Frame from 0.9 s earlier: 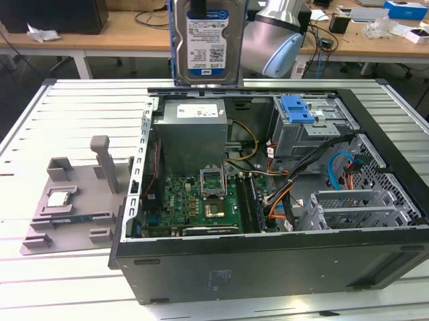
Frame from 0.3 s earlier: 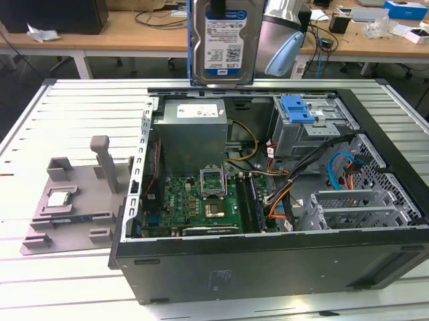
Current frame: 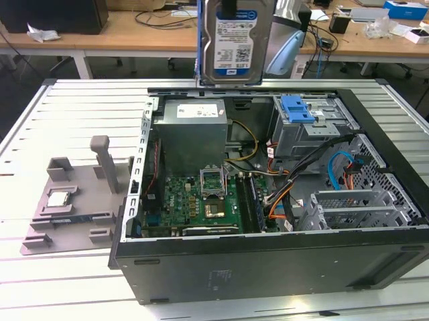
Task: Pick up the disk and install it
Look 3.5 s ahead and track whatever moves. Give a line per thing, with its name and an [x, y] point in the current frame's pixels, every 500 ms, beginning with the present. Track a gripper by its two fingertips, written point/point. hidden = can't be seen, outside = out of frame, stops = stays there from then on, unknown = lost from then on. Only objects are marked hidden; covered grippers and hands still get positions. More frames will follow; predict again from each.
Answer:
hard disk in blue caddy: [235, 40] [256, 40] [269, 40] [282, 40] [297, 40] [311, 40] [326, 41] [340, 41]
gripper: [229, 12]/[232, 19] [249, 13]/[253, 20] [262, 13]/[267, 20] [278, 14]/[283, 21] [291, 14]/[297, 21] [306, 15]/[313, 21] [325, 15]/[333, 22] [339, 16]/[347, 23]

